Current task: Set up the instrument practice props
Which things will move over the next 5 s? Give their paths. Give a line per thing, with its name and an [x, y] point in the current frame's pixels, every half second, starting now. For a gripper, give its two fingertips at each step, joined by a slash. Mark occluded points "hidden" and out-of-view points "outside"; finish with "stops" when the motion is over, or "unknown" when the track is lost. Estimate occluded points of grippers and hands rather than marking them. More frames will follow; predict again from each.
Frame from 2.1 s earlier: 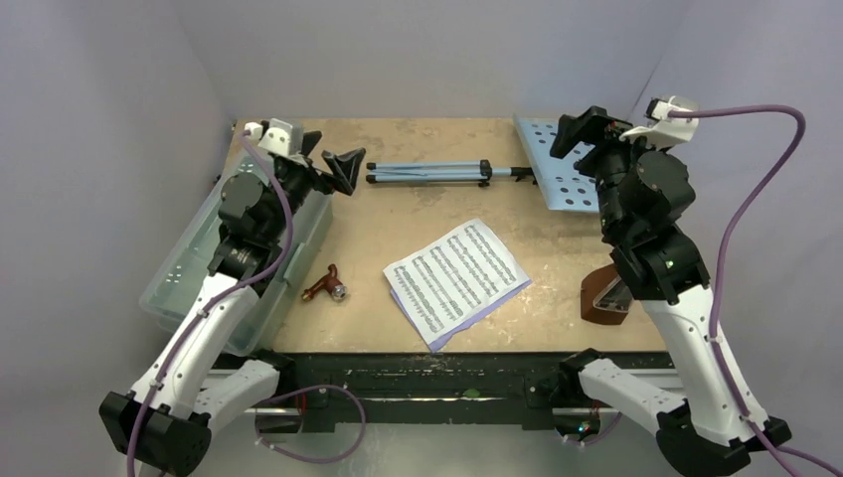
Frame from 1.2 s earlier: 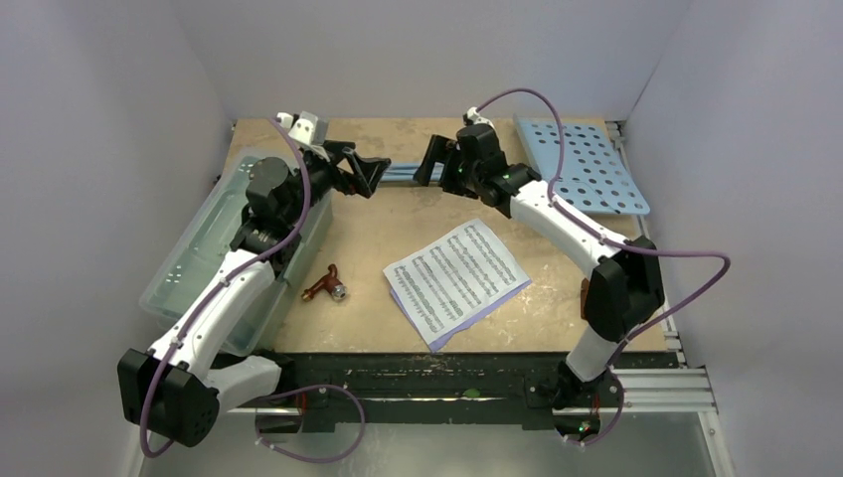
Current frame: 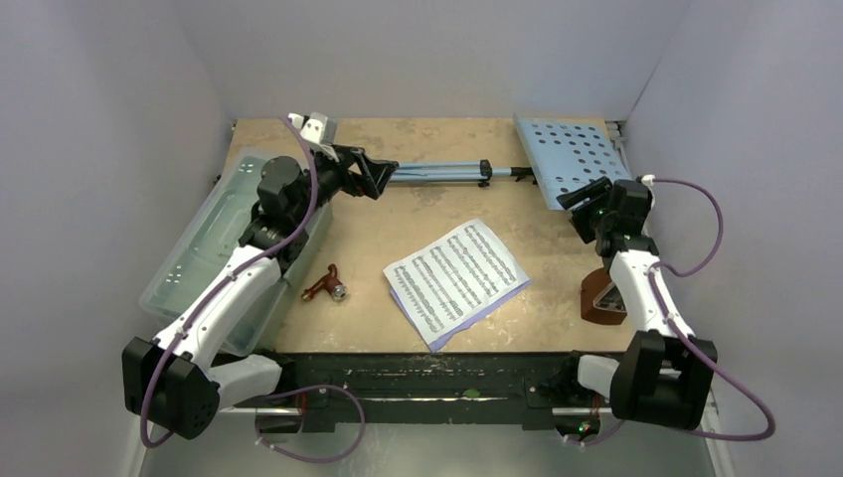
light blue music stand: [543, 167] [543, 166] [543, 165] [544, 163] [550, 162] [563, 118] [532, 77] [484, 70] [470, 72] [450, 77] [445, 79]
robot's left gripper: [364, 150]/[396, 162] [366, 151]/[398, 163] [370, 154]/[400, 164] [373, 156]/[402, 166] [378, 159]/[405, 167] [384, 162]/[410, 169] [406, 139]/[430, 141] [417, 160]/[436, 165] [414, 164]/[426, 168] [405, 168]/[416, 173] [399, 149]/[420, 158]
robot's right gripper: [560, 198]/[572, 219] [557, 198]/[563, 211] [556, 192]/[559, 204] [562, 192]/[562, 197] [567, 182]/[567, 183] [573, 151]/[573, 152] [556, 120]/[556, 121] [526, 123]/[527, 123] [513, 126]/[513, 125] [504, 133]/[505, 132] [502, 133]/[502, 132]

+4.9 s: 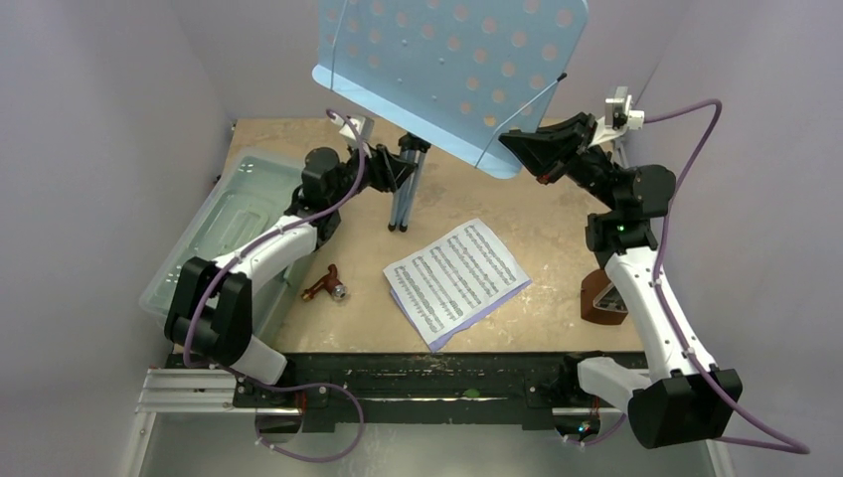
light blue music stand: [445, 79] [444, 79] [441, 79] [426, 76] [410, 75] [412, 75] [410, 74] [403, 72] [393, 69] stops
robot's right gripper: [502, 133]/[502, 133] [500, 132]/[501, 132] [499, 132]/[499, 131] [500, 124]/[505, 117] [527, 114]/[559, 99] [532, 175]/[567, 172] [427, 207]/[456, 198] [416, 170]/[423, 168] [414, 164]/[428, 164] [422, 164]/[424, 164] [421, 162]/[424, 161]

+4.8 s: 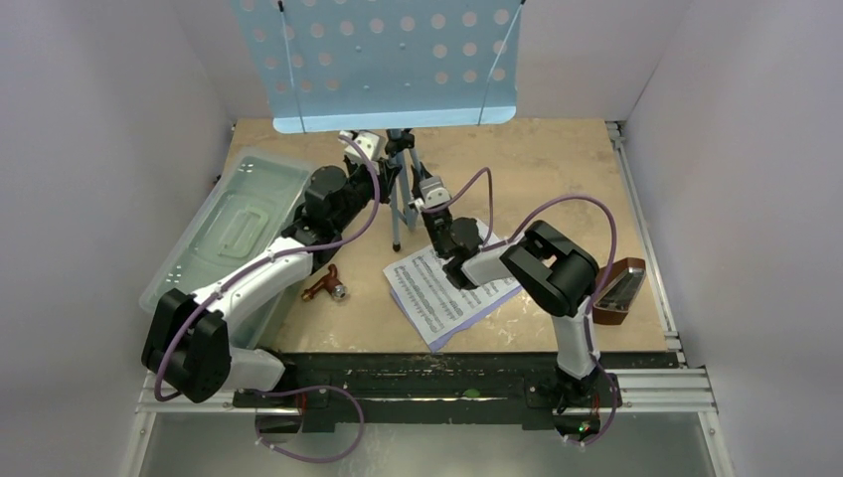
light blue music stand: [386, 70] [403, 72] [425, 75] [448, 77] [454, 78] [449, 76] [450, 78] [450, 77] [431, 68] [456, 73] [481, 73]
robot's left gripper: [395, 164]/[399, 166] [404, 168]/[408, 170] [422, 172]/[426, 174] [429, 170]/[432, 173] [431, 172]/[435, 175] [428, 170]/[432, 173] [422, 174]/[431, 180] [420, 194]/[430, 199] [412, 187]/[415, 188] [410, 191]/[416, 194] [421, 198]/[426, 201]
robot's right gripper: [420, 163]/[423, 162] [432, 166]/[435, 165] [446, 168]/[450, 166] [449, 173]/[463, 164] [450, 179]/[472, 169] [443, 166]/[470, 155] [439, 161]/[443, 159] [443, 161]/[447, 160] [447, 150]/[451, 148] [462, 162]/[466, 159] [471, 165]/[476, 162]

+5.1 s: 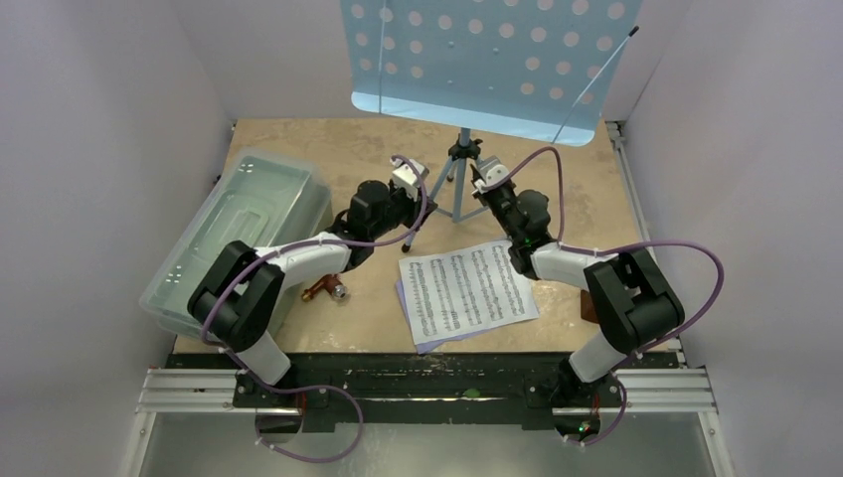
light blue music stand: [486, 72] [510, 70] [497, 66] [463, 62] [474, 67] [492, 71] [462, 68] [452, 66] [442, 65] [447, 64] [459, 64]
robot's left gripper: [428, 198]/[433, 201] [436, 185]/[451, 191] [456, 164]/[471, 171] [447, 165]/[451, 167] [454, 174]/[458, 176] [441, 168]/[445, 170] [431, 172]/[435, 174] [427, 171]/[431, 173] [426, 171]/[430, 173] [429, 164]/[433, 166] [436, 166]/[440, 167]
robot's right gripper: [476, 164]/[481, 161] [494, 158]/[499, 156] [494, 157]/[499, 155] [478, 160]/[505, 152] [480, 161]/[502, 155] [471, 158]/[475, 156] [456, 156]/[460, 153] [451, 153]/[455, 150] [451, 151]/[455, 148] [452, 142]/[456, 139] [456, 143]/[481, 131]

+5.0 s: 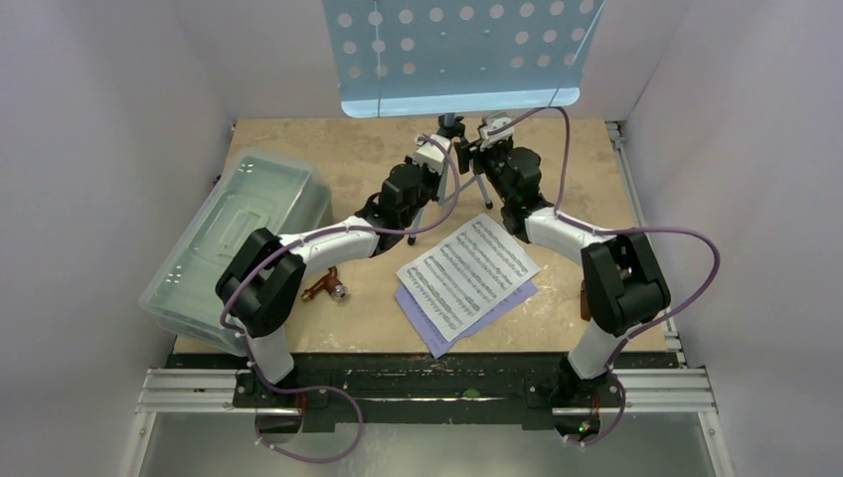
light blue music stand: [460, 65] [461, 65] [455, 64] [453, 65] [442, 63] [453, 66] [443, 63] [429, 58] [435, 54] [435, 51] [445, 51]
robot's right gripper: [457, 142]/[484, 130] [472, 121]/[502, 113] [454, 103]/[474, 101] [445, 102]/[471, 93] [432, 106]/[453, 95] [434, 96]/[450, 91] [433, 89]/[441, 87] [414, 77]/[422, 73] [424, 71]/[432, 68] [428, 60]/[436, 56] [436, 56]/[445, 53]

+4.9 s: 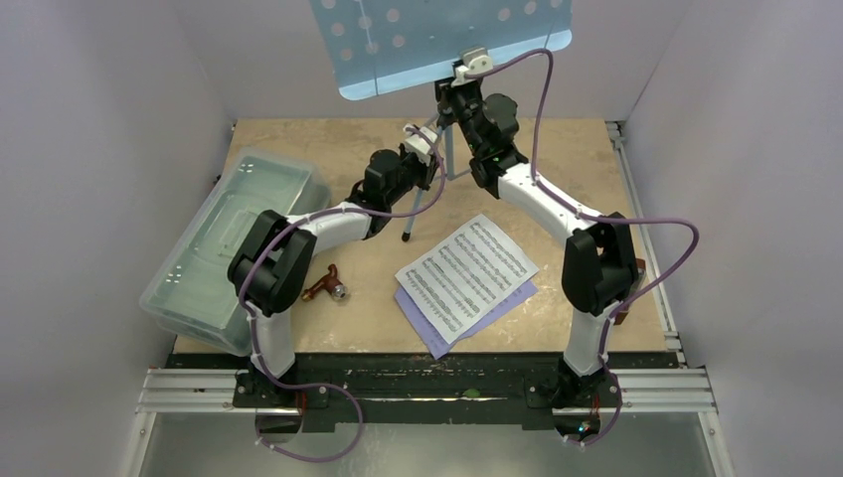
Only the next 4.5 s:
light blue music stand: [440, 50] [481, 57] [514, 64] [515, 64] [506, 62] [487, 61] [479, 63] stops
robot's left gripper: [438, 161]/[442, 164] [458, 181]/[461, 184] [443, 205]/[456, 218] [451, 168]/[470, 182] [473, 172]/[475, 174] [454, 175]/[457, 178] stops
robot's right gripper: [435, 57]/[443, 54] [480, 77]/[489, 76] [492, 77]/[501, 77] [491, 80]/[500, 81] [489, 73]/[498, 74] [470, 79]/[479, 79] [470, 120]/[511, 112] [484, 204]/[523, 193] [472, 185]/[494, 178] [472, 175]/[483, 168]

